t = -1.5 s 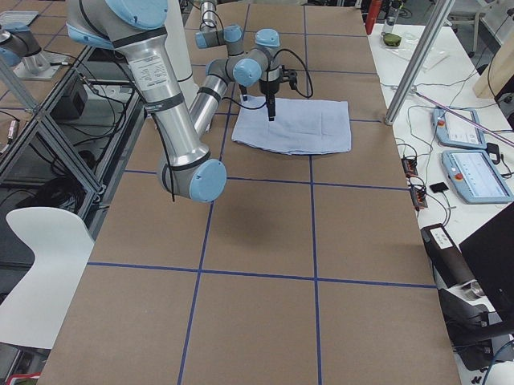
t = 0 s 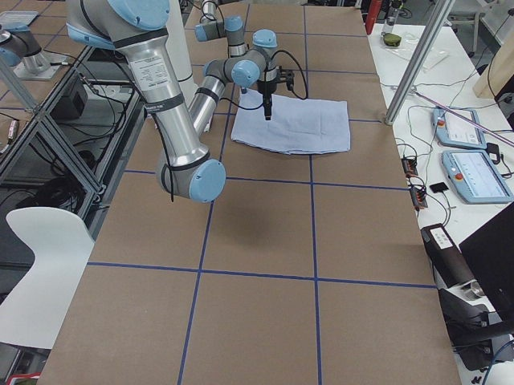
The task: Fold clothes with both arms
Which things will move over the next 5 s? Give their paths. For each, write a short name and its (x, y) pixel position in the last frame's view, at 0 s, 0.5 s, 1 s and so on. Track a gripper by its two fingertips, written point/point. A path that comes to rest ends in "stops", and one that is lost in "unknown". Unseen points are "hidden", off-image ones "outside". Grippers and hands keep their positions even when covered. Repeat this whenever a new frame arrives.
robot's right gripper: (267, 105)/(268, 120) (254, 104)/(250, 119) (251, 113)/(242, 125) (251, 119)/(241, 131) (245, 125)/(235, 136) (242, 127)/(232, 138) (242, 128)/(233, 139) (242, 129)/(232, 140) stops

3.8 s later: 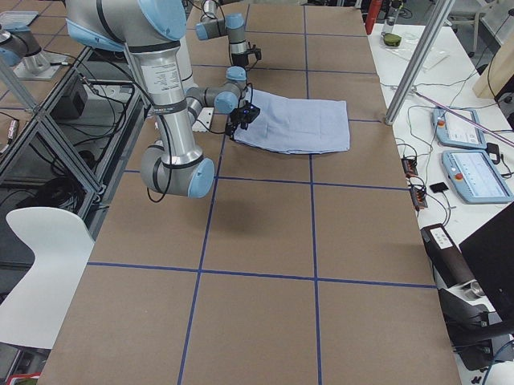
light blue cloth: (292, 124) (292, 124) (292, 124) (292, 123) (291, 122) (290, 121) (279, 118) (265, 115) (259, 113) (260, 114) (264, 114)
robot's left gripper: (245, 92)/(245, 92) (246, 92)/(246, 92) (246, 92)/(246, 92) (246, 92)/(246, 92) (246, 92)/(246, 92) (243, 89)/(243, 89) (235, 80)/(235, 80) (222, 71)/(222, 71) (214, 64)/(214, 64) (226, 61)/(226, 62) (247, 62)/(247, 62)
robot's right gripper: (242, 130)/(232, 140) (240, 133)/(234, 139) (240, 133)/(235, 139) (240, 135)/(238, 136) (241, 132)/(241, 132) (241, 123)/(241, 123) (230, 110)/(230, 111) (215, 100)/(215, 100) (211, 95)/(211, 95) (226, 96)/(226, 96) (252, 100)/(252, 100)

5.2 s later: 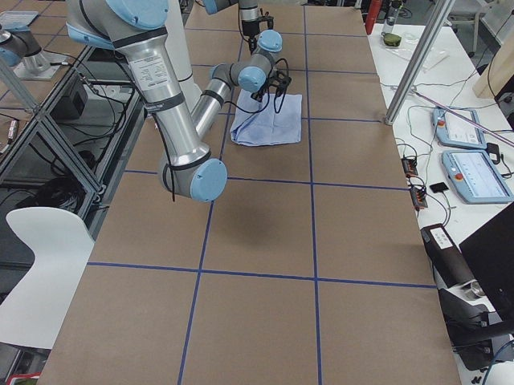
robot's left gripper: (256, 65)/(256, 65) (271, 74)/(271, 74) (279, 82)/(279, 82) (289, 88)/(289, 88) (292, 88)/(292, 88) (296, 79)/(298, 85) (298, 74)/(299, 80) (298, 71)/(299, 77) (298, 70)/(299, 77) (298, 69)/(299, 76) (298, 65)/(299, 71)
robot's right gripper: (260, 101)/(260, 101) (275, 105)/(275, 105) (282, 115)/(282, 116) (288, 124)/(288, 124) (292, 126)/(290, 128) (301, 111)/(295, 123) (279, 102)/(274, 115) (274, 106)/(272, 118) (289, 110)/(288, 122) (315, 109)/(315, 122) (325, 104)/(325, 117)

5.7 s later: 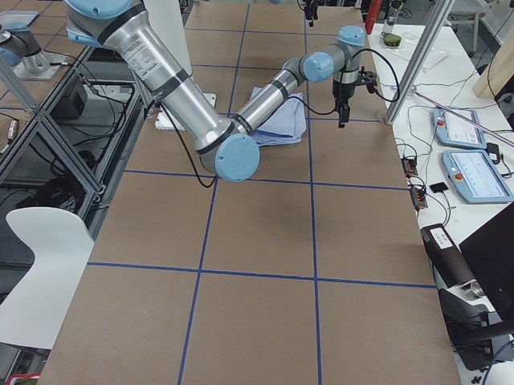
robot's left gripper: (316, 20)/(311, 27) outside/(312, 2) outside outside outside outside outside outside outside outside outside/(286, 1)
robot's right gripper: (337, 113)/(341, 128) (330, 156)/(338, 174) (317, 188)/(325, 210) (311, 201)/(314, 226) (293, 225)/(292, 252) (276, 242)/(273, 270) (270, 247)/(267, 275) stops

